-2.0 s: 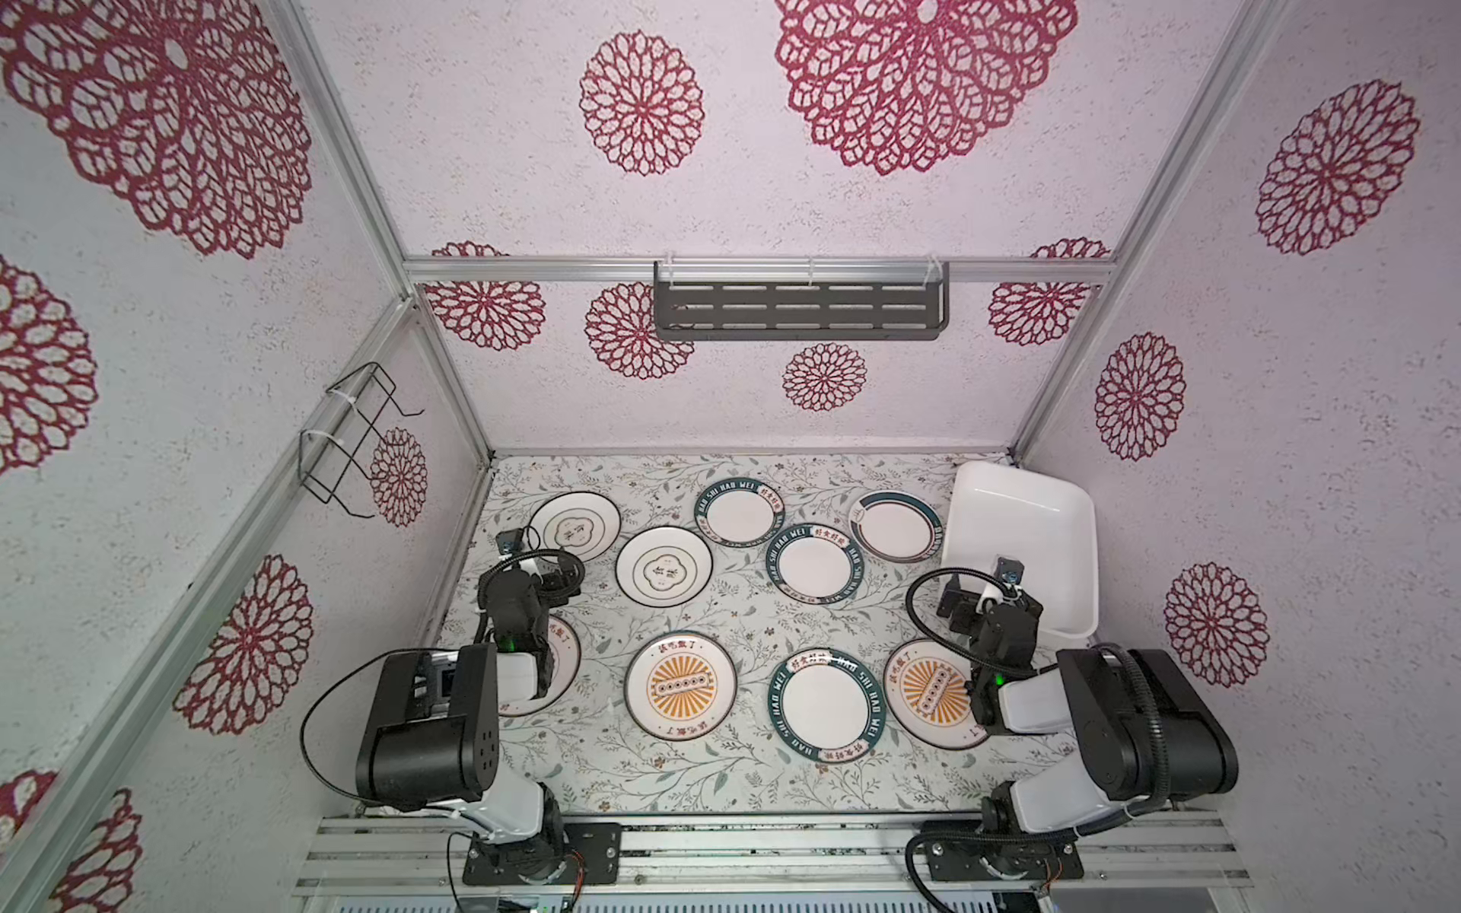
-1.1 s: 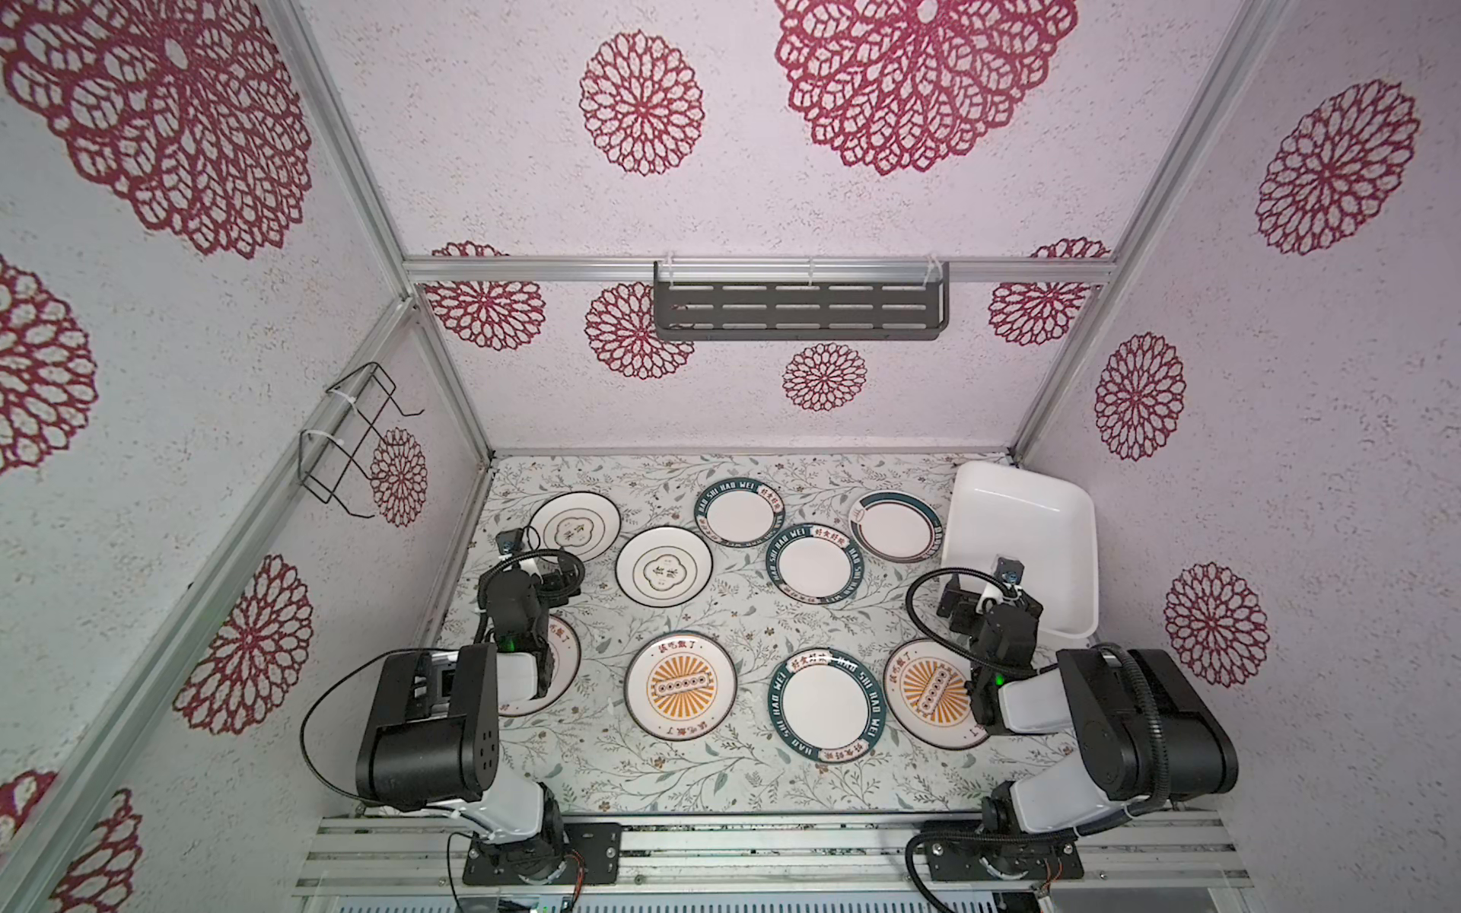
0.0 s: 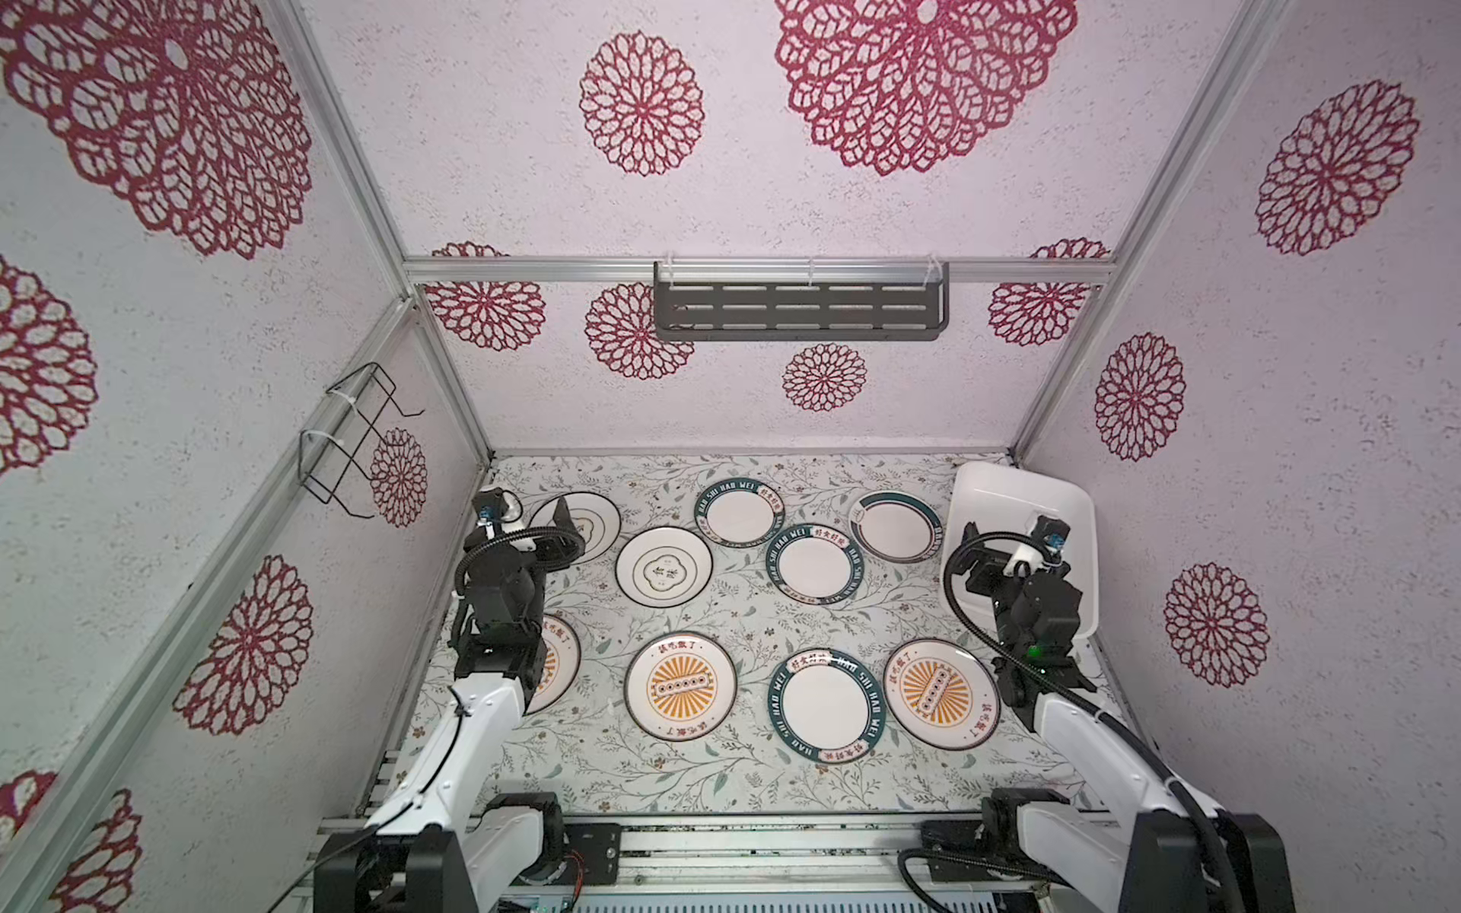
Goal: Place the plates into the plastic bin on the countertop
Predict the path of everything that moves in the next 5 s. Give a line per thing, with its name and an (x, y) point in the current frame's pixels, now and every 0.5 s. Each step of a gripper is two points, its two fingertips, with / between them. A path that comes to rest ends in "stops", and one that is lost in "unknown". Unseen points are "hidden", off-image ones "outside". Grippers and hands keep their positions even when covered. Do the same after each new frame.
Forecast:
orange sunburst plate: (941, 694) (941, 694) (941, 694) (941, 694) (941, 694) (941, 694) (939, 689) (933, 677) (930, 670) (926, 663) (925, 655)
robot's left gripper: (500, 516)/(563, 500) (643, 578)/(679, 556) (663, 588)/(695, 565) (728, 567)/(776, 561) (846, 598)/(894, 617) (859, 621)/(906, 644) (849, 619)/(897, 638) stops
robot's right gripper: (966, 525)/(1027, 541) (842, 573)/(876, 593) (786, 583)/(816, 603) (871, 579)/(918, 613) (966, 673)/(1014, 723) (959, 706)/(999, 756) (957, 692)/(980, 736) (953, 687)/(968, 722) (951, 699)/(960, 722) (954, 701)/(957, 711) (955, 700)/(956, 704)

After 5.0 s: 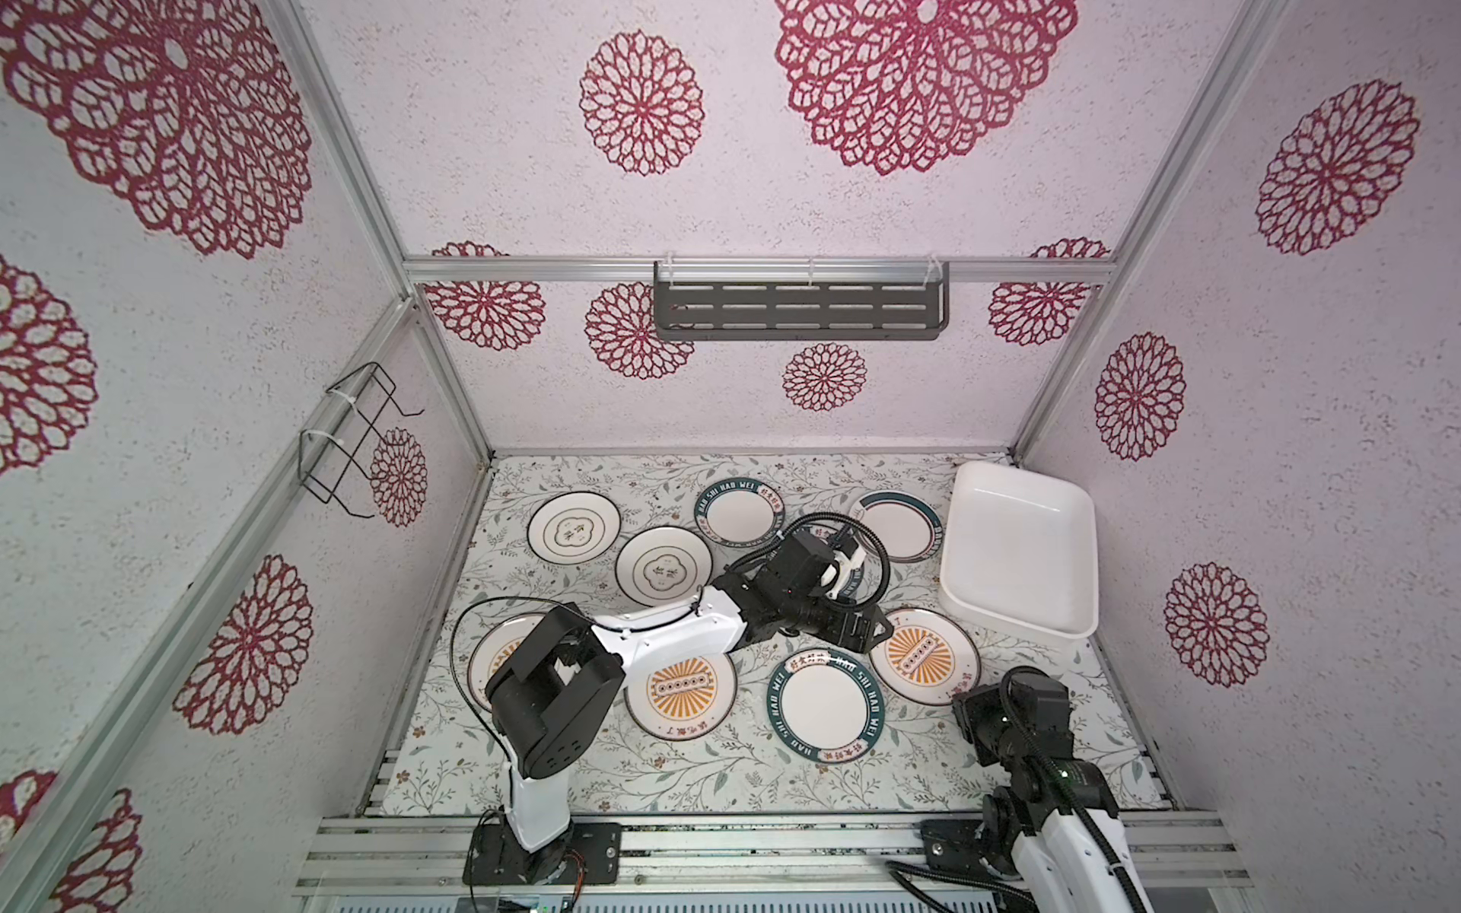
orange sunburst plate: (925, 655) (925, 651) (906, 646) (880, 591) (930, 534) (999, 524) (1017, 529) (1010, 527) stops
robot's left gripper: (844, 615)/(891, 631) (840, 612)/(887, 626) (819, 596)/(866, 606) (784, 579)/(833, 586) (777, 572)/(827, 579) (820, 581)/(870, 593) (821, 579)/(872, 591) (811, 582)/(863, 592) (806, 577)/(858, 587) (797, 577)/(851, 586) (765, 582)/(820, 594)
robot's right gripper: (955, 700)/(956, 704) (958, 692)/(959, 694) (948, 680)/(948, 682) (910, 630)/(911, 632) (959, 554)/(960, 556) (1046, 562)/(1046, 564) (1038, 563)/(1038, 565) (1033, 558)/(1033, 560) (1026, 563)/(1026, 565) (1026, 534)/(1029, 572) (998, 490)/(1019, 532)

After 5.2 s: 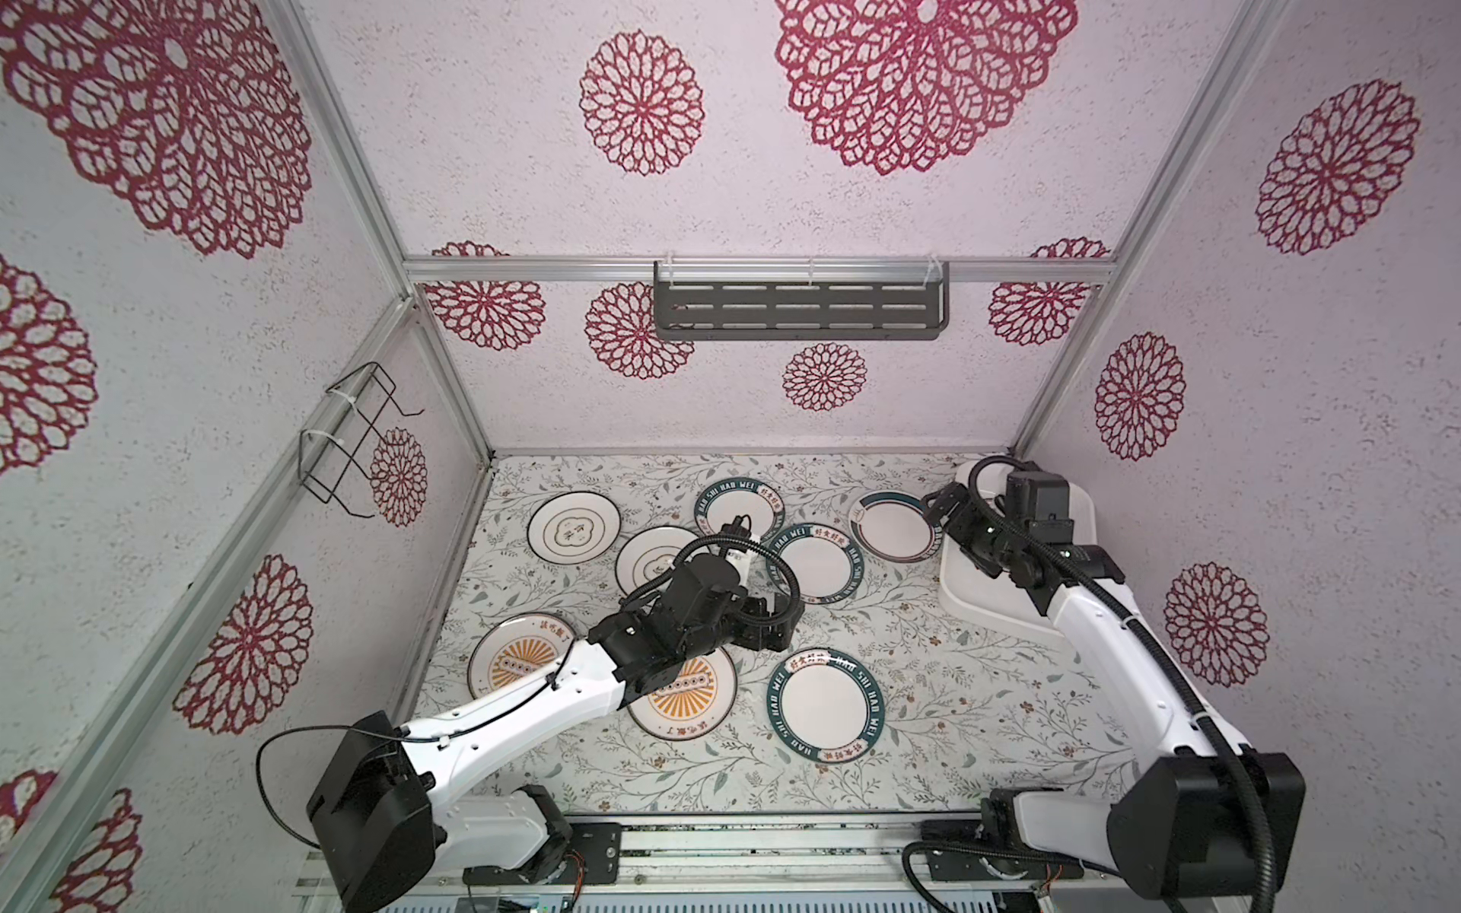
robot's left gripper: (747, 596)/(802, 608) (727, 646)/(781, 653) (751, 665)/(806, 671) (773, 665)/(826, 671) (783, 666)/(836, 672) (782, 668)/(835, 674) (780, 655)/(833, 661) (762, 616)/(817, 625) (750, 655)/(804, 660) stops
robot's right gripper: (925, 502)/(966, 539) (861, 650)/(909, 671) (859, 705)/(898, 727) (858, 709)/(887, 727) (857, 712)/(875, 724) (866, 719)/(868, 721) (879, 693)/(881, 694) (884, 655)/(886, 656) (863, 684)/(889, 701) (853, 693)/(876, 712) (851, 694)/(872, 712)

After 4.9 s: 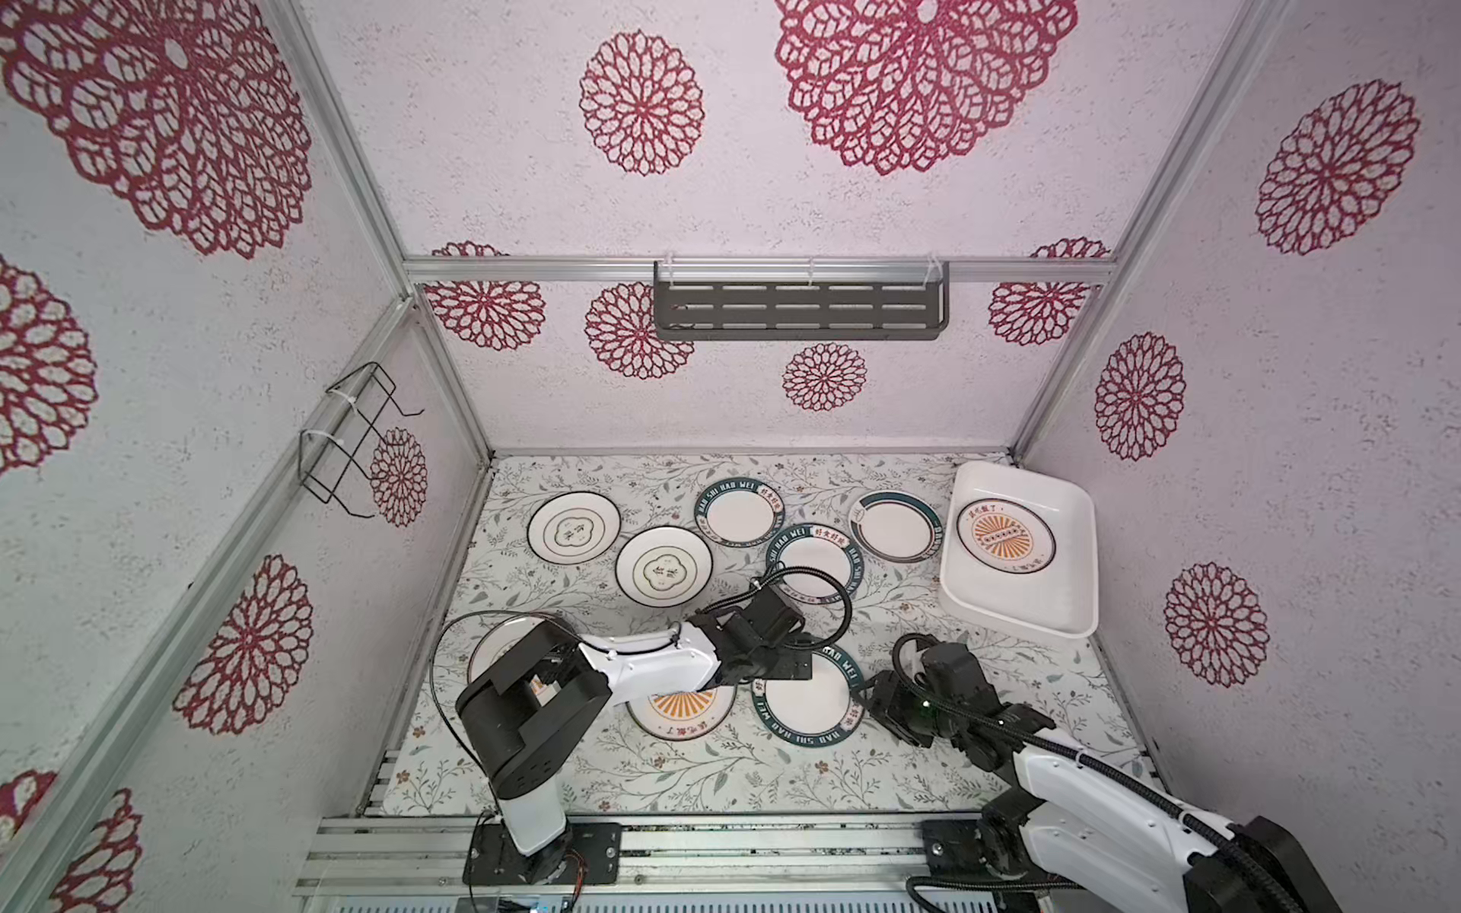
green-rimmed lettered plate: (808, 692) (815, 696) (817, 685) (827, 629) (871, 533) (976, 504) (1021, 520) (1012, 519) (1007, 520) stops
robot's left gripper: (755, 658)/(809, 658) (768, 660)/(823, 662) (768, 660)/(823, 663) (761, 605)/(817, 611) (770, 581)/(824, 594) (807, 573)/(859, 588) (814, 572)/(868, 587) (807, 576)/(862, 590) (803, 580)/(858, 593) (787, 588)/(842, 599) (764, 591)/(821, 601)
robot's right gripper: (851, 694)/(873, 712) (850, 698)/(864, 711) (858, 702)/(859, 704) (867, 642)/(869, 644) (894, 541)/(896, 543) (1025, 523)/(1026, 525) (1046, 545)/(1047, 547) (1034, 547)/(1035, 549) (1032, 535)/(1036, 549) (1029, 533)/(1038, 562) (1035, 482)/(1055, 521)

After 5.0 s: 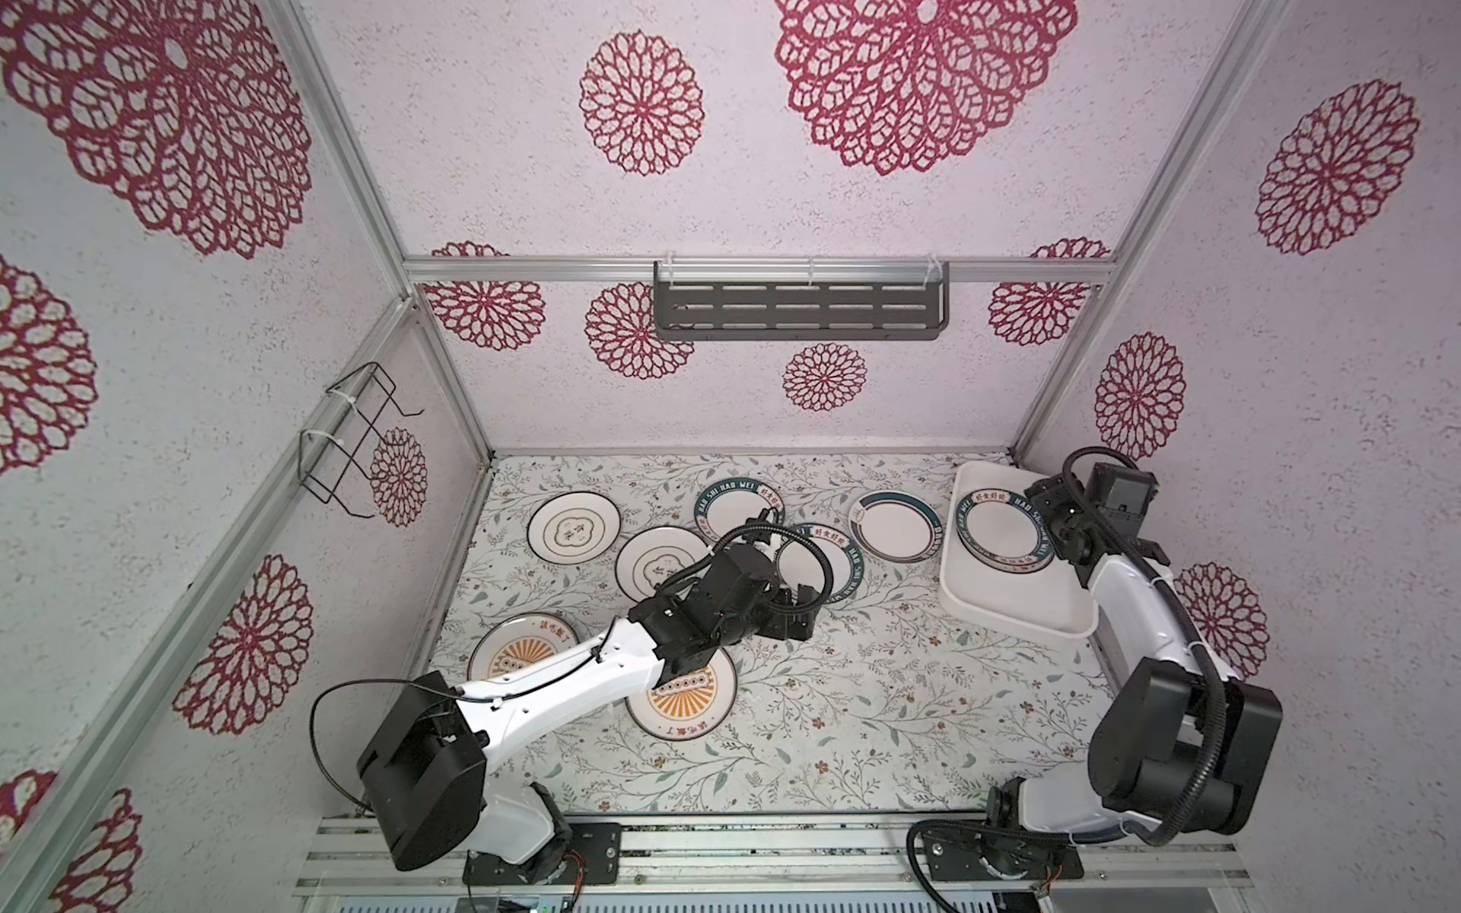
green-rimmed lettered plate: (815, 564) (815, 564) (815, 564) (815, 564) (814, 564) (815, 563) (858, 545) (946, 521) (1008, 514) (1020, 519) (1008, 523)
robot's left gripper: (764, 591)/(821, 601) (712, 597)/(768, 597) (704, 601)/(756, 595) (712, 601)/(763, 595) (708, 598)/(759, 591) (696, 597)/(748, 589) (726, 579)/(778, 574) (826, 558)/(879, 566) (850, 564)/(903, 577) (850, 561)/(904, 576) (838, 570)/(892, 585)
robot's right gripper: (1035, 482)/(1055, 521) (867, 514)/(902, 543) (833, 570)/(863, 597) (836, 570)/(858, 594) (848, 582)/(851, 587) (853, 582)/(855, 584) (898, 563)/(899, 564) (995, 541)/(996, 543) (1047, 544)/(1048, 546) stops

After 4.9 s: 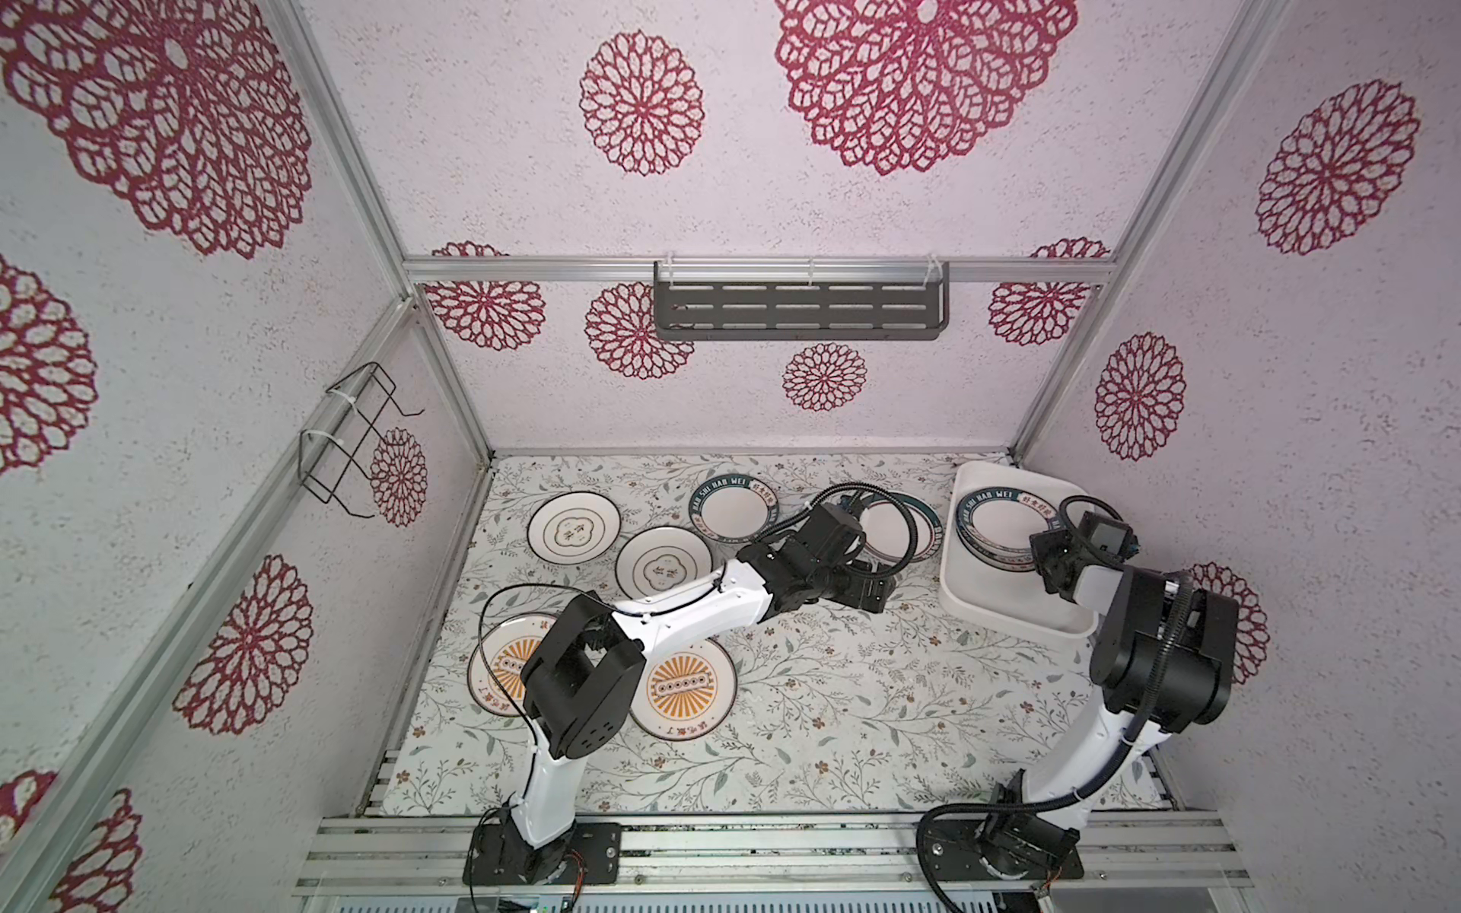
orange sunburst plate: (680, 685) (680, 685) (680, 685) (680, 685) (680, 685) (682, 684) (690, 682) (694, 680) (708, 658) (788, 595) (868, 532)
robot's left gripper: (839, 570)/(893, 585) (828, 575)/(883, 590) (780, 571)/(838, 582) (667, 619)/(728, 612) (590, 698)/(645, 668) (613, 712)/(662, 680) (638, 699)/(684, 669) (643, 694)/(689, 665) (641, 674)/(690, 647) (694, 621)/(743, 607) (810, 578)/(864, 585)
robot's right gripper: (1042, 545)/(1043, 547) (1034, 542)/(1042, 569) (1030, 507)/(1053, 548) (879, 525)/(916, 547) (749, 619)/(785, 625) (720, 641)/(751, 645) (708, 657)/(736, 659) (734, 670)/(739, 670) (742, 638)/(744, 639) (813, 583)/(815, 584) (916, 539)/(917, 540)

